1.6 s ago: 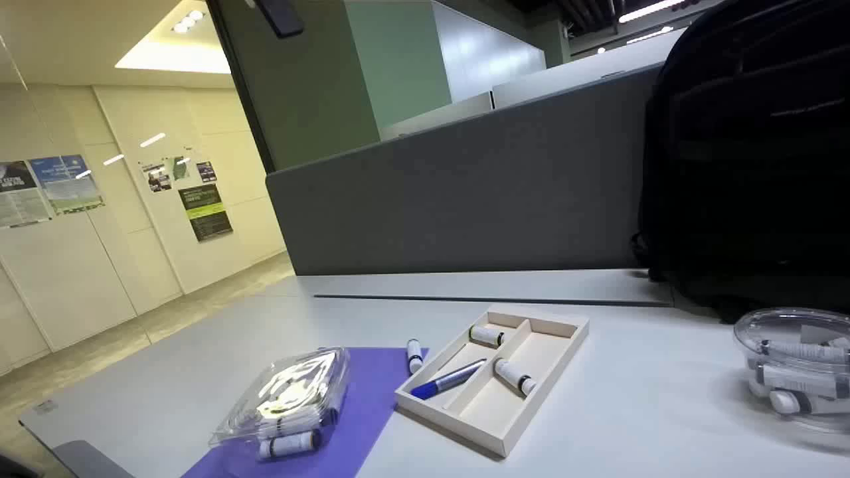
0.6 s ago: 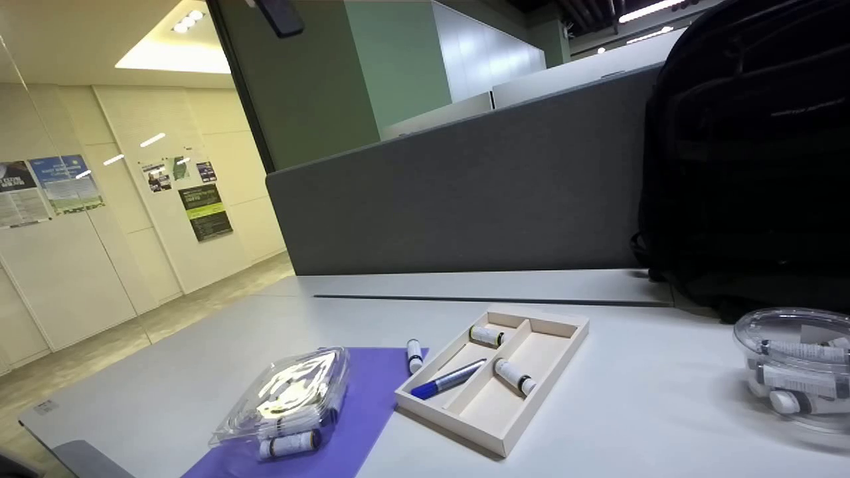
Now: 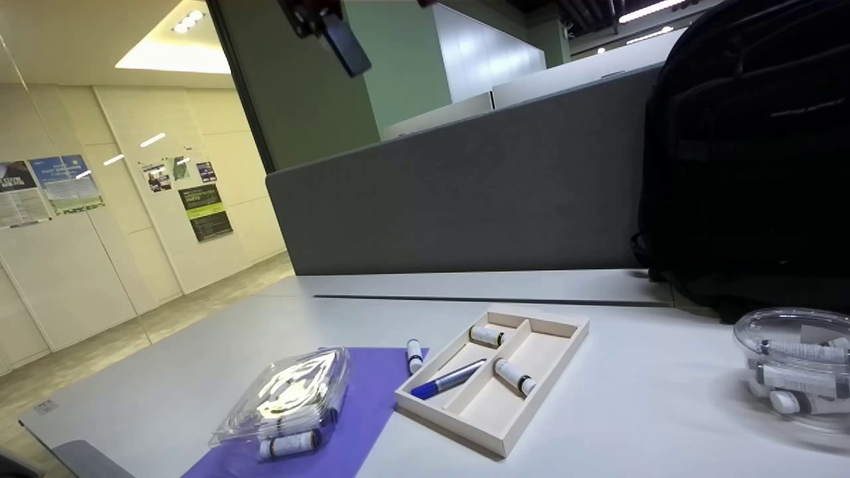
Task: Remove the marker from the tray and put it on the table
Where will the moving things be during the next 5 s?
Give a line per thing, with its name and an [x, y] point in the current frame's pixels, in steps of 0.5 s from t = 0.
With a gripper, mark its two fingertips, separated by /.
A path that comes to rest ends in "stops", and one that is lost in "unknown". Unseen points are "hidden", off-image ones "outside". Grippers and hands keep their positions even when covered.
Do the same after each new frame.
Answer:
gripper: outside/[367, 68] [518, 143]/[450, 165] [492, 232]/[444, 225] [458, 264]/[419, 250] [457, 269]/[423, 249] [445, 307]/[423, 278] [435, 322]/[418, 291] [433, 323]/[417, 290] [401, 368]/[393, 331] [391, 363]/[384, 325] [414, 367]/[407, 325]

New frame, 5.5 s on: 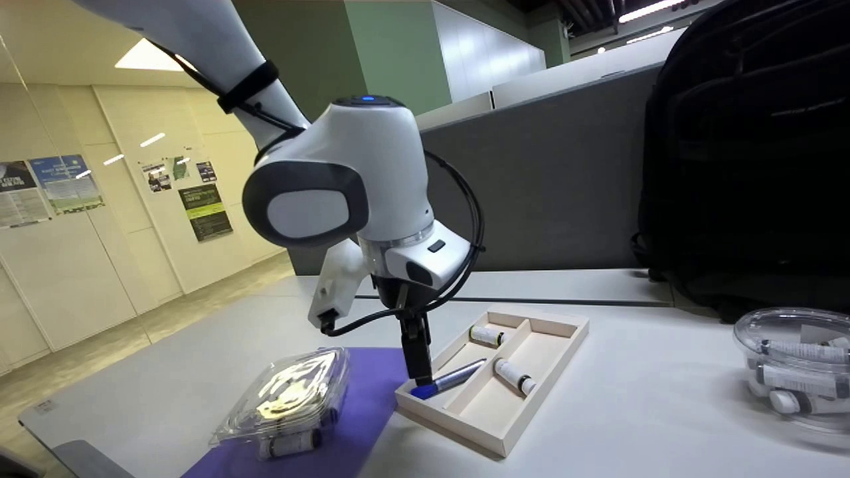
blue marker: [448, 380] [448, 380] [448, 380] [450, 376] [453, 368] [453, 368] [453, 368] [453, 368] [454, 367] [459, 363] [460, 359]
wooden tray: [494, 377] [494, 377] [494, 377] [497, 374] [498, 366] [497, 365] [497, 365] [497, 365] [498, 364] [502, 358] [515, 361]
small white tube with dark band: hidden [414, 355] [414, 355] [414, 355] [414, 355] [414, 355] [414, 355] [414, 355] [414, 355] [414, 356] [388, 361]
small white tube with green band: [486, 336] [486, 336] [486, 336] [488, 333] [490, 328] [491, 327] [491, 327] [491, 327] [492, 326] [494, 323] [517, 326]
small white tube with dark band: [514, 377] [514, 377] [514, 377] [515, 374] [518, 366] [515, 365] [515, 365] [515, 365] [517, 364] [522, 358] [520, 368]
gripper: [426, 382]/[421, 335] [439, 386]/[436, 338] [442, 391]/[440, 342] [455, 394]/[455, 346] [453, 385]/[453, 339] [446, 375]/[449, 330] [437, 367]/[446, 323] [442, 372]/[453, 327] [455, 394]/[468, 346] [463, 387]/[471, 352] [469, 370]/[472, 355]

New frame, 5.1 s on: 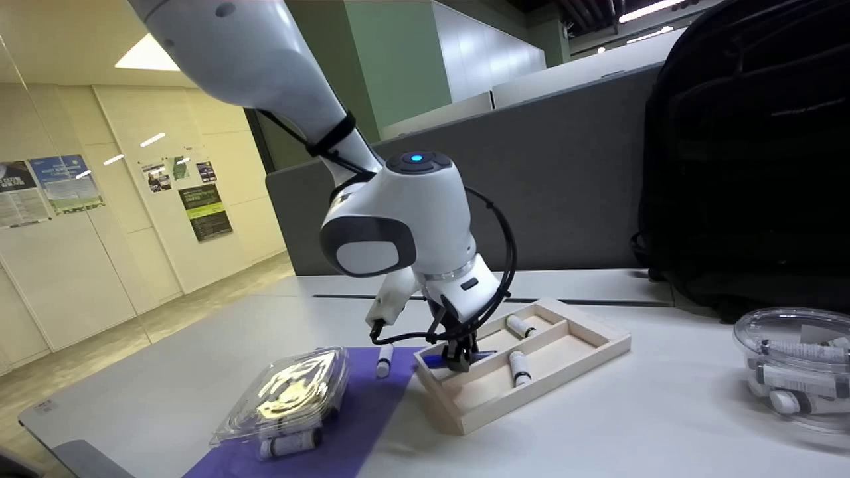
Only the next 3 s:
blue marker: [460, 358] [461, 356] [435, 356] [408, 357] [383, 358] stops
small white tube with dark band: [384, 361] [358, 365] stops
small white tube with dark band: [519, 369] [516, 373] [511, 374] [507, 375] stops
gripper: [469, 369]/[472, 355] [470, 365]/[471, 353] [459, 346]/[457, 334] [412, 348]/[410, 337] [389, 358]/[385, 343] [399, 348]/[386, 316] [411, 316]/[394, 282]

